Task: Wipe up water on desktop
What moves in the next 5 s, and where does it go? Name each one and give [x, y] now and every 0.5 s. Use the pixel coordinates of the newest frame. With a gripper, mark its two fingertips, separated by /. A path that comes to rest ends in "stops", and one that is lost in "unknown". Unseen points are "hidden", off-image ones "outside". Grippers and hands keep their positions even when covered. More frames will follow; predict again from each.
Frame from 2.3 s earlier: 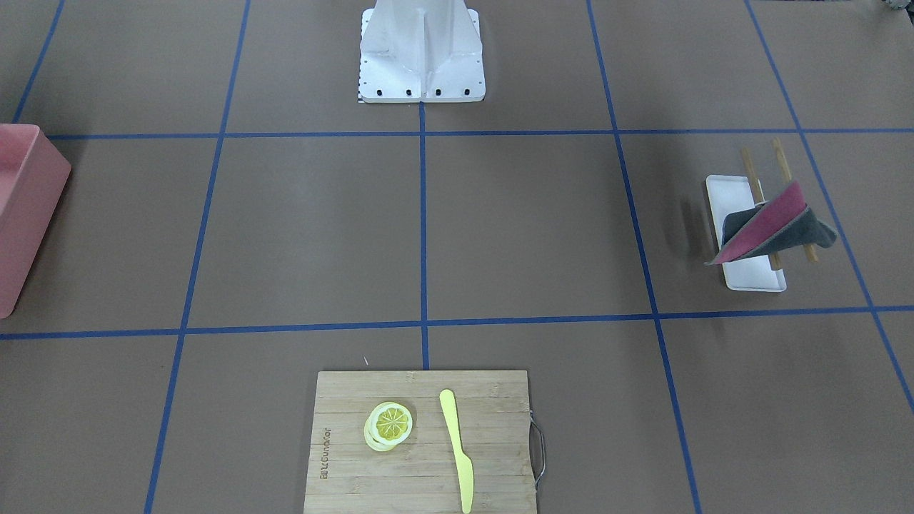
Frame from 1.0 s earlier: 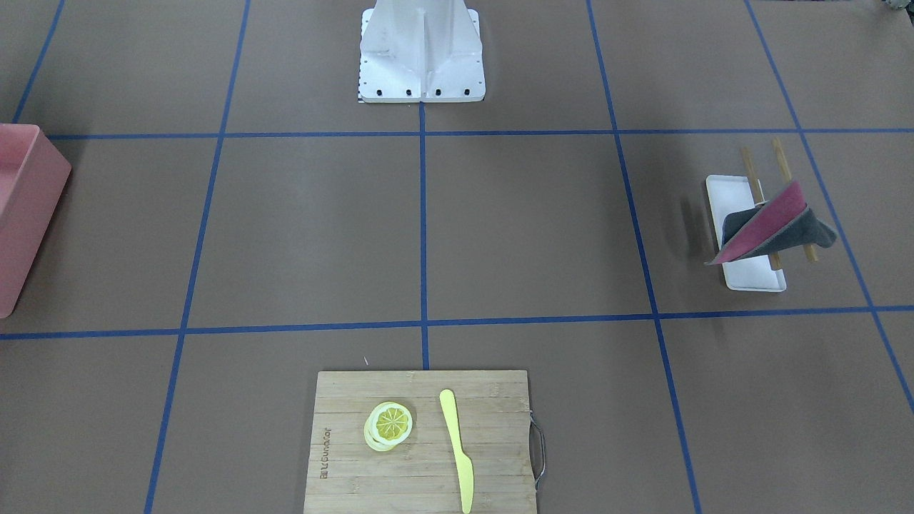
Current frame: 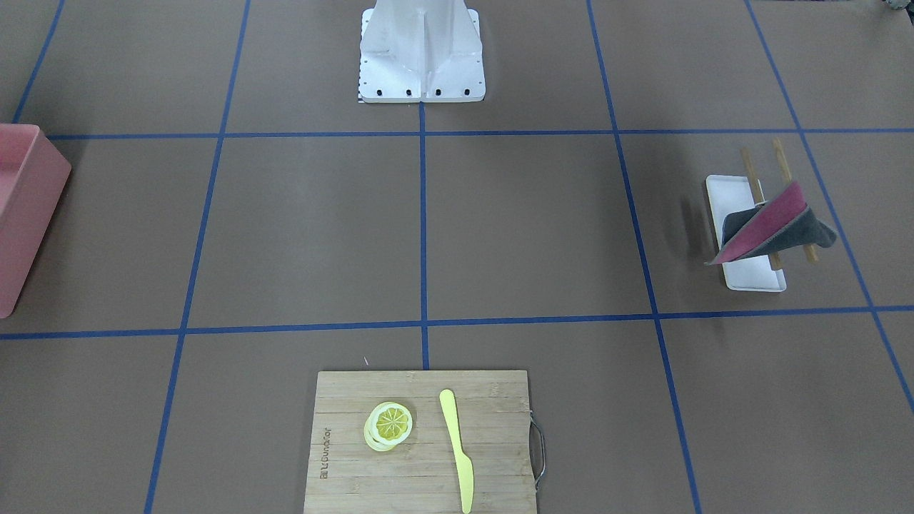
robot's left gripper: outside outside outside outside [907, 243]/[849, 238] [888, 245]/[834, 243] [863, 239]/[812, 235] [841, 238]/[793, 233] [822, 239]/[796, 235] [810, 231]/[809, 230] [823, 219]/[823, 219]

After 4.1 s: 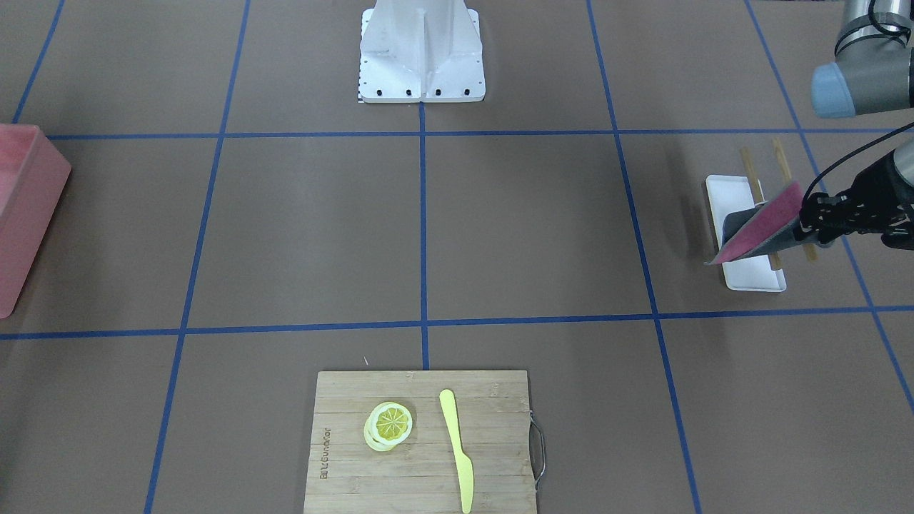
pink and grey cloth: [773, 228] [780, 228] [788, 228] [773, 232] [695, 247] [617, 262] [531, 252] [443, 237] [412, 224] [386, 211] [370, 205]
robot's left gripper: [820, 238]/[798, 235] [810, 228]/[810, 228] [829, 218]/[828, 218] [835, 224]/[835, 224] [770, 247]/[770, 247] [653, 255]/[653, 255] [576, 249]/[576, 249] [474, 228]/[474, 228] [426, 209]/[426, 209] [406, 184]/[406, 185] [398, 171]/[398, 171]
robot's right gripper: outside outside outside outside outside [114, 196]/[41, 221] [315, 164]/[259, 201] [377, 146]/[329, 184] [389, 145]/[344, 182] [385, 156]/[359, 178] [384, 158]/[360, 178]

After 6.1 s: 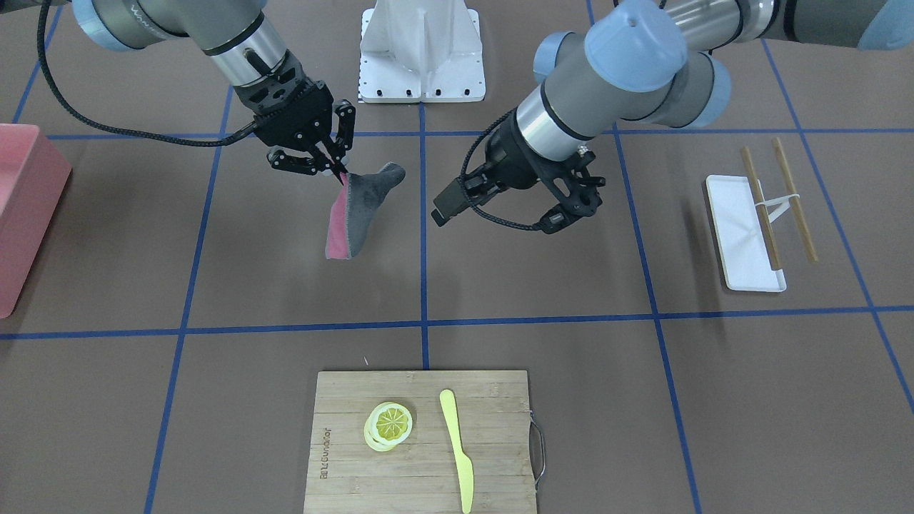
pink and grey cloth: [358, 208] [285, 223] [217, 238] [200, 244] [188, 248] [200, 246] [231, 230] [277, 203] [286, 202] [233, 246] [181, 290]
robot's left gripper: [475, 202]/[439, 218] [578, 231]/[534, 243] [630, 235]/[580, 246] [713, 230]/[657, 239] [795, 233]/[735, 242] [822, 238]/[762, 250] [824, 240]/[764, 252] [833, 240]/[772, 253] stops
robot's right gripper: [350, 180]/[348, 182] [274, 203]/[272, 204] [209, 213]/[207, 214] [196, 215]/[194, 215] [187, 228]/[185, 229] [210, 230]/[208, 231] [257, 213]/[255, 214] [308, 180]/[307, 180] [317, 173]/[316, 174] [269, 225]/[267, 225] [179, 287]/[177, 288]

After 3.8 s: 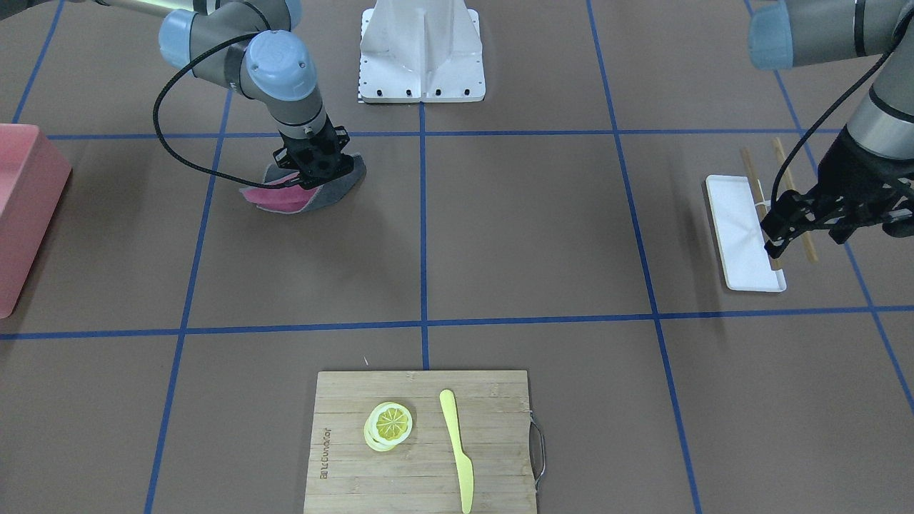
pink and grey cloth: [306, 186] [253, 230] [201, 274] [181, 290] [248, 235] [314, 179] [334, 166] [308, 214] [257, 256] [199, 286] hidden
robot's left gripper: [834, 240]/[773, 253] [836, 239]/[775, 251] [838, 237]/[777, 250] [838, 236]/[777, 249] [839, 236]/[779, 248] [840, 237]/[780, 250] [839, 239]/[779, 253] [837, 240]/[777, 253] [837, 239]/[777, 253] [839, 239]/[779, 252] [869, 225]/[810, 239]
robot's right gripper: [322, 168]/[320, 169] [292, 201]/[291, 202] [212, 267]/[210, 268] [164, 296]/[163, 296] [226, 246]/[224, 247] [315, 162]/[314, 162] [340, 147]/[338, 147] [307, 206]/[306, 206] [255, 249]/[253, 249] [186, 277]/[184, 278] [77, 256]/[74, 257]

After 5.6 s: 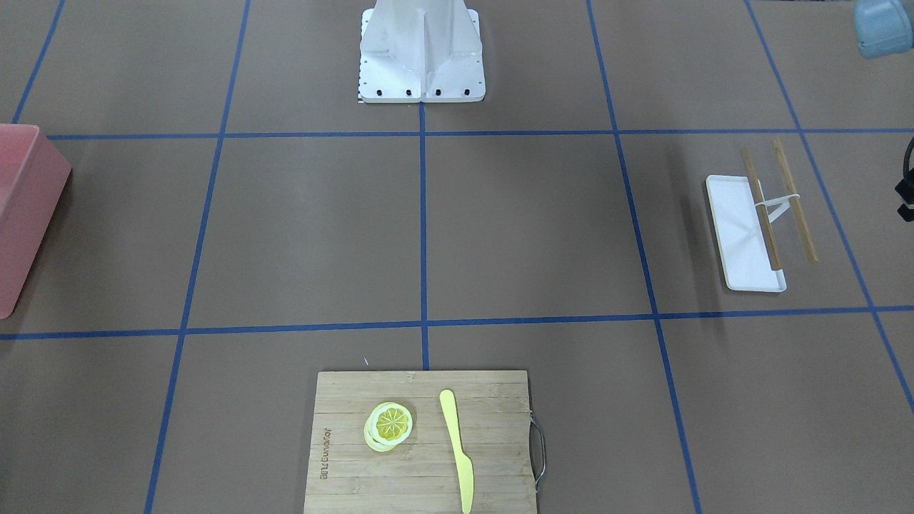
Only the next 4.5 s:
robot's left gripper: outside/[904, 217] outside outside outside outside outside outside outside outside outside

